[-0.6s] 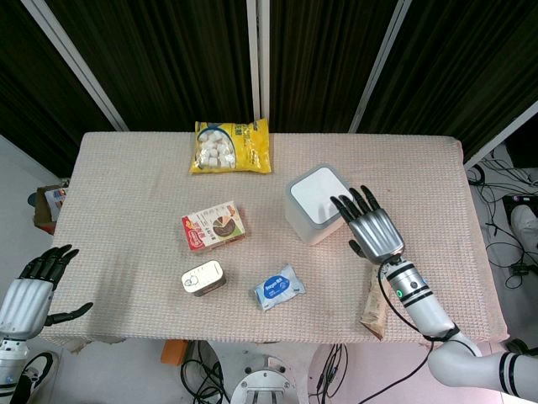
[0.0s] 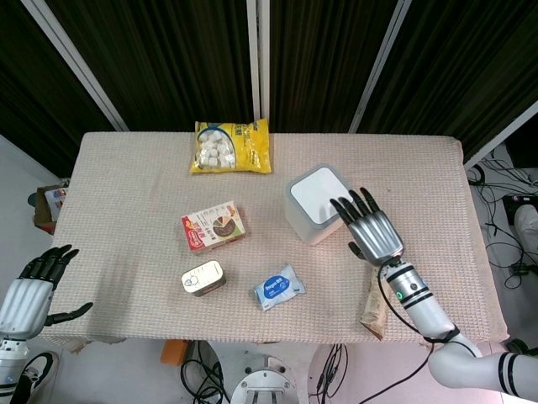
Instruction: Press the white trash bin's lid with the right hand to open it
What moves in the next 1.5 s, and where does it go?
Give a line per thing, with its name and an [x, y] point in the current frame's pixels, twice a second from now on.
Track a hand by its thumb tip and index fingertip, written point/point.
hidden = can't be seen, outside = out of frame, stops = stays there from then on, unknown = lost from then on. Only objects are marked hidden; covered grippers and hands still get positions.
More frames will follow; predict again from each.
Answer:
right hand: [350, 243]/[330, 199] [345, 245]/[327, 202] [351, 243]/[335, 199] [378, 241]/[369, 195]

